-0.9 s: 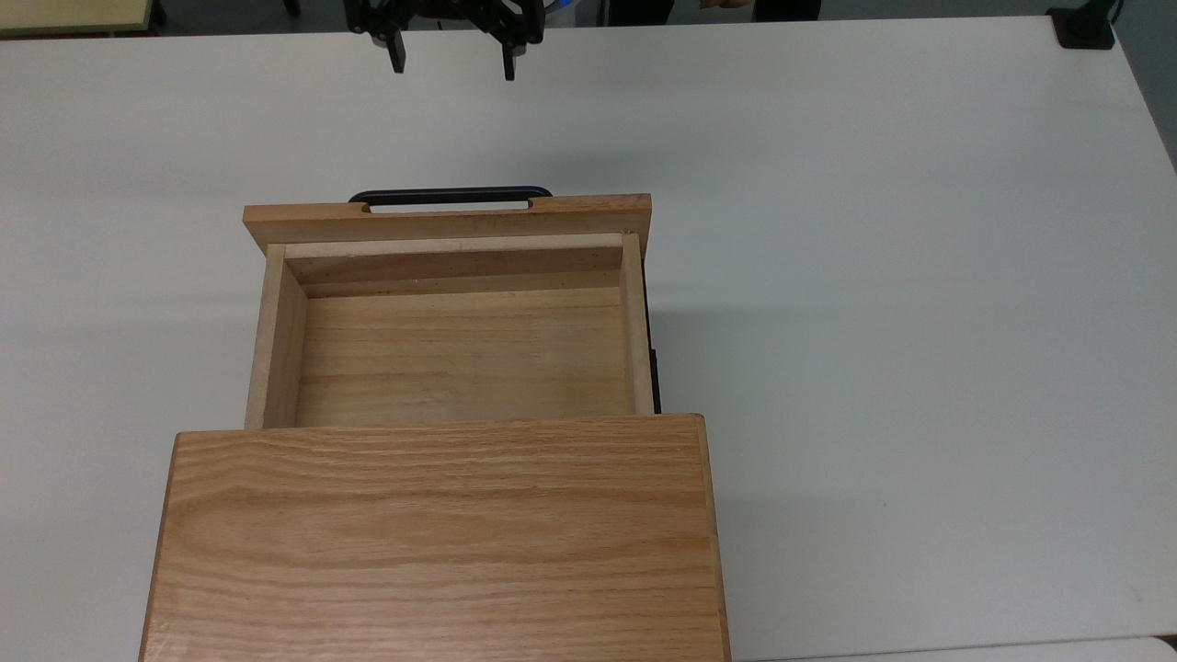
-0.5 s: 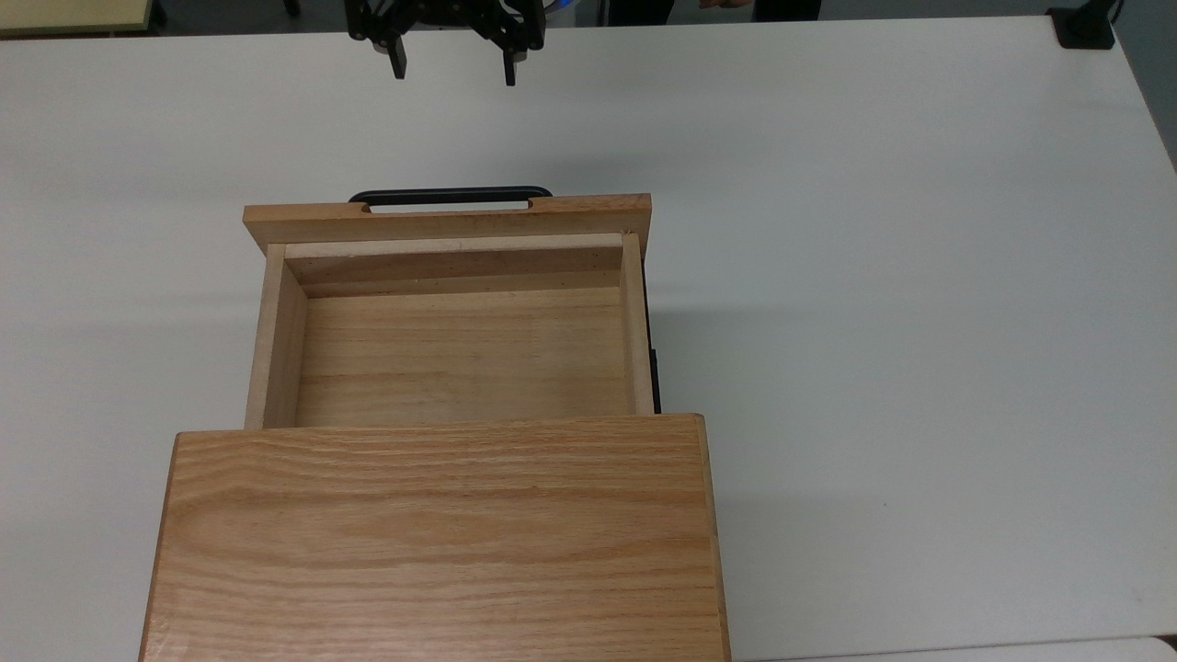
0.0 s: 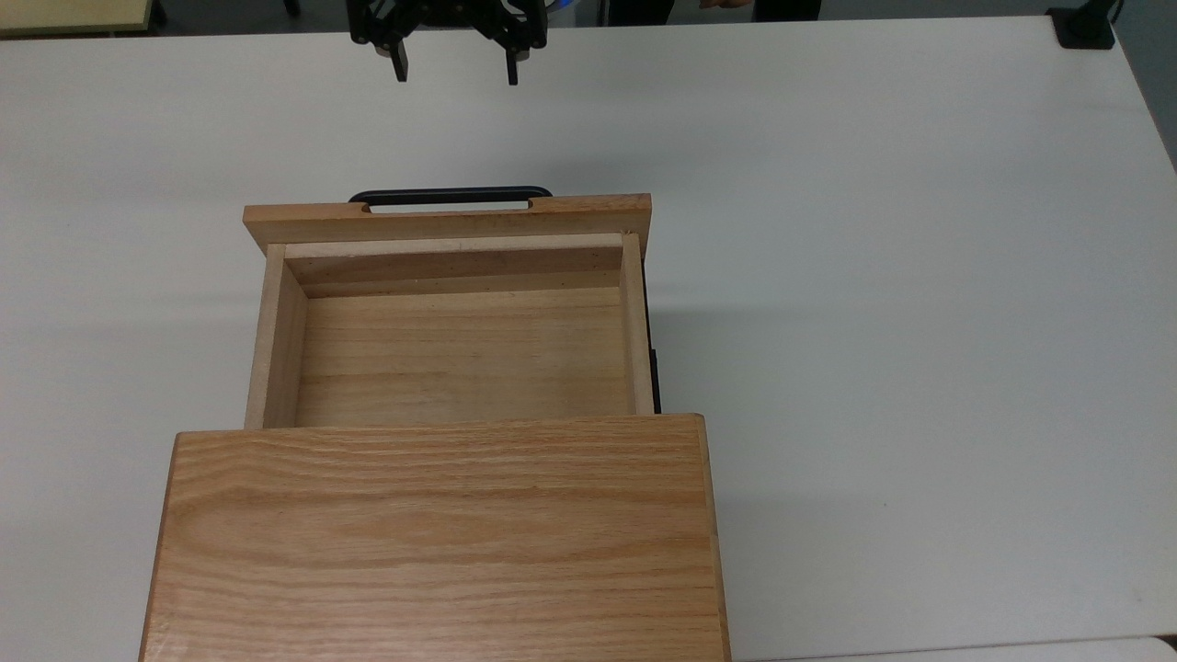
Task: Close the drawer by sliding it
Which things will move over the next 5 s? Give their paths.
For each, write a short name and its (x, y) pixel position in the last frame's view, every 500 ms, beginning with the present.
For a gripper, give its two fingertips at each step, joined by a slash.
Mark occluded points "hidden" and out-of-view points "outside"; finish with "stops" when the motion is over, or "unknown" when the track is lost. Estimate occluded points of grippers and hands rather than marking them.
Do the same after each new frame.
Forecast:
wooden drawer with black handle: (451, 326) (451, 326) (451, 328) (451, 340) (448, 393) (444, 487) (441, 542) stops
gripper: (411, 76)/(511, 79) (450, 94)/(479, 94) (463, 123)/(467, 123) (452, 191)/(456, 191) (454, 279)/(455, 279) (441, 393)/(442, 393) (435, 426)/(437, 426) (442, 371)/(444, 371) (450, 190)/(452, 190) (447, 68)/(467, 68) (409, 46)/(482, 48)

